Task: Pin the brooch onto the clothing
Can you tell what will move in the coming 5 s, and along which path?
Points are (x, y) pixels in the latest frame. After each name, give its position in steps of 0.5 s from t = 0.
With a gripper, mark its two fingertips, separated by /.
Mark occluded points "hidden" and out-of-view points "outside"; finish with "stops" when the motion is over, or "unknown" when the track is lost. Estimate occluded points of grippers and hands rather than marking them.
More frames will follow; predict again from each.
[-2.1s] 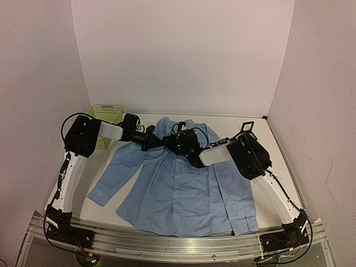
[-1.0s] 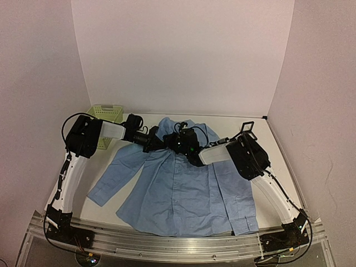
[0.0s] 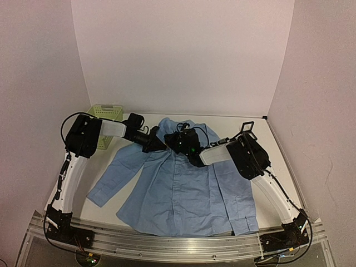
orange maple leaf brooch: (168, 146) (168, 147) (168, 147) (169, 147) (168, 147) (166, 145) (163, 143) stops
left gripper: (167, 149)/(167, 147) (167, 150)/(167, 148) (168, 150)/(168, 149) (168, 151)/(169, 149) (167, 151)/(168, 149) (165, 149)/(165, 148) (160, 147)/(162, 145) (158, 141)/(159, 140) (166, 140)/(167, 139) (175, 137)/(176, 136) (145, 127)/(147, 125)
right gripper: (166, 144)/(164, 136) (166, 143)/(164, 135) (167, 143)/(165, 135) (167, 143)/(165, 135) (168, 143)/(166, 135) (170, 142)/(168, 137) (174, 144)/(173, 141) (175, 146)/(174, 144) (176, 145)/(175, 142) (177, 144)/(176, 141) (188, 139)/(187, 137)

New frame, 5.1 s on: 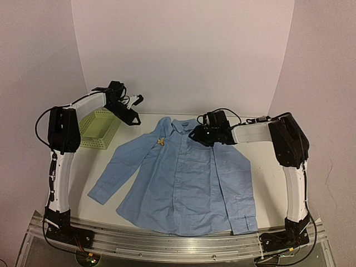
left gripper: (139, 125)/(141, 123) (145, 140)/(147, 138) (149, 142)/(151, 140) (141, 129)/(143, 127) (142, 128)/(144, 126) (137, 138)/(139, 136) (141, 134)/(143, 132) (161, 115)/(162, 113) (157, 124)/(160, 121) (151, 135)/(153, 128) (138, 147)/(134, 135)
right gripper: (190, 138)/(189, 136) (203, 148)/(201, 145) (207, 150)/(205, 148) (207, 146)/(205, 144) (206, 144)/(204, 142) (205, 144)/(204, 141) (206, 144)/(204, 142) (199, 165)/(197, 164) (202, 178)/(200, 176) (210, 182)/(207, 179) (228, 161)/(221, 157)

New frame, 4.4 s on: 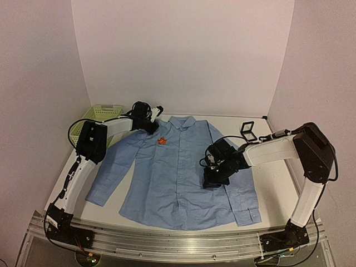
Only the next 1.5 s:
left gripper: (155, 131)/(159, 126) (142, 143)/(139, 133) (127, 167)/(115, 154) (101, 175)/(105, 160)
right gripper: (205, 188)/(203, 185) (223, 167)/(217, 163) (245, 154)/(238, 147) (268, 163)/(265, 150)

